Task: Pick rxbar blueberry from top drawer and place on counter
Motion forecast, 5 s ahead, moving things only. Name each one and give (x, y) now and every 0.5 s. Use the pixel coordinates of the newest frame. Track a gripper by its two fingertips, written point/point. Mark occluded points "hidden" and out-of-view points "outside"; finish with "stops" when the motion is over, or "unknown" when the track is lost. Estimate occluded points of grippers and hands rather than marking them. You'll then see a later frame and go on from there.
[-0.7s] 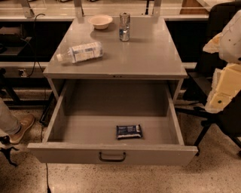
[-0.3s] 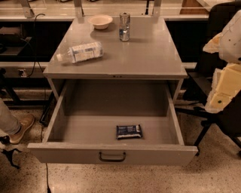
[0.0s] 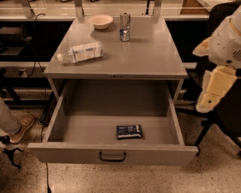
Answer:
robot gripper with yellow fingers: (201, 110)/(194, 53) (170, 121)/(161, 73) (153, 129)/(144, 85) (143, 133)/(136, 92) (134, 133)/(129, 95) (128, 135)/(124, 99) (126, 137)/(123, 103) (126, 139)/(123, 108) (126, 142)/(123, 112) (125, 139)/(122, 114) (124, 135)/(122, 119)

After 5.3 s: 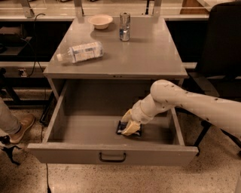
dark blue rxbar snack bar: (129, 129) (136, 119) (142, 111) (147, 101) (152, 83) (157, 65) (154, 51) (149, 43) (146, 39) (140, 48) (134, 57)
robot gripper with yellow fingers: (123, 133)/(122, 121) (130, 125)/(128, 112) (135, 116)/(133, 102) (140, 107)/(137, 92) (145, 90)/(143, 74) (150, 72)/(148, 55) (147, 57)/(145, 41) (141, 47)/(141, 33) (139, 43)/(139, 29) (143, 49)/(143, 21) (147, 54)/(147, 13)

